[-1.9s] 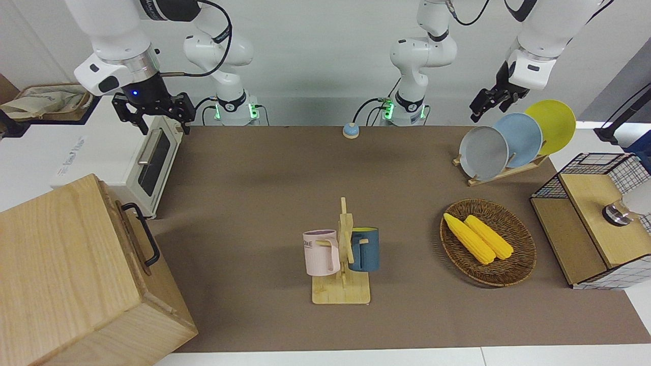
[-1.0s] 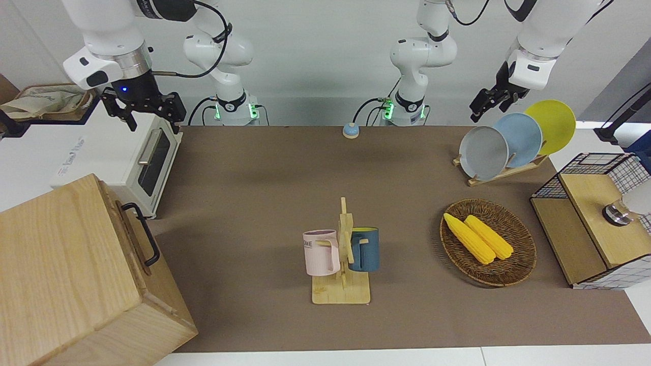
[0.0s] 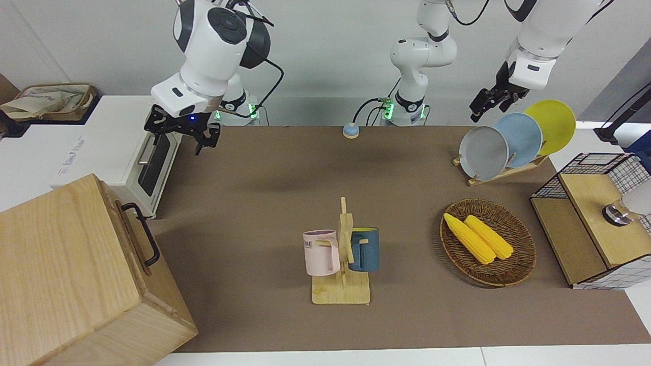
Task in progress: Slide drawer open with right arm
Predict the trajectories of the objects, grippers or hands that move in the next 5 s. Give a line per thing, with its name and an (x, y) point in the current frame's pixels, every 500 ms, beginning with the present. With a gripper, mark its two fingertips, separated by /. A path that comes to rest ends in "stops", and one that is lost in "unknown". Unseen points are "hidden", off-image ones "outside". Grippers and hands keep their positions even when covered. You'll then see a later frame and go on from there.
wooden drawer with black handle: (84, 278) (84, 278) (84, 278) (84, 278) (84, 278) (84, 278) (84, 278) (84, 278) (84, 278) (84, 278) (104, 267)
robot's right gripper: (157, 143)/(195, 152) (154, 153)/(187, 165) (164, 169)/(191, 182) (167, 178)/(189, 193) (159, 184)/(179, 199) (144, 197)/(165, 212) (134, 209)/(155, 222) (130, 217)/(147, 227) (132, 222)/(141, 227) (136, 224)/(141, 227) (148, 218)/(152, 221)

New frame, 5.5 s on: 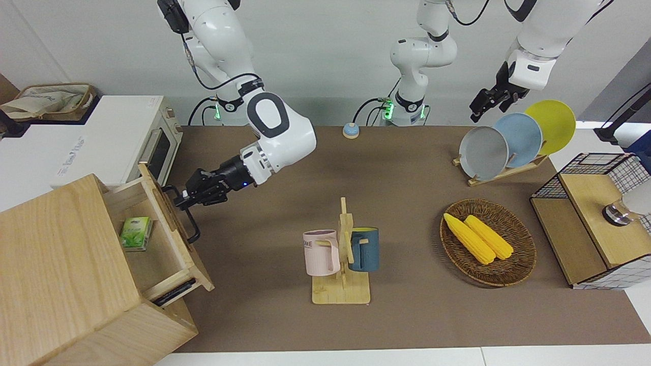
wooden drawer with black handle: (123, 256) (153, 240) (171, 230) (182, 223) (189, 219) stops
small green packet: (135, 234) (167, 217) (186, 206) (198, 199) (205, 196) stops
robot's right gripper: (177, 204)/(180, 206) (208, 188)/(211, 191) (226, 179)/(229, 181) (238, 171)/(241, 174) (244, 168)/(247, 171) (245, 158)/(257, 168) (245, 152)/(260, 168) (251, 147)/(265, 163) (262, 142)/(278, 155) (250, 129)/(279, 140) (219, 120)/(255, 126)

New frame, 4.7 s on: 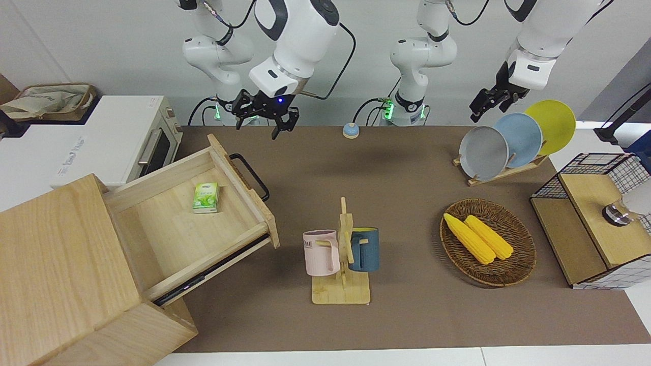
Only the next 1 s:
robot's right gripper: (240, 128)/(272, 137) (199, 111)/(237, 116) (177, 112)/(213, 115)

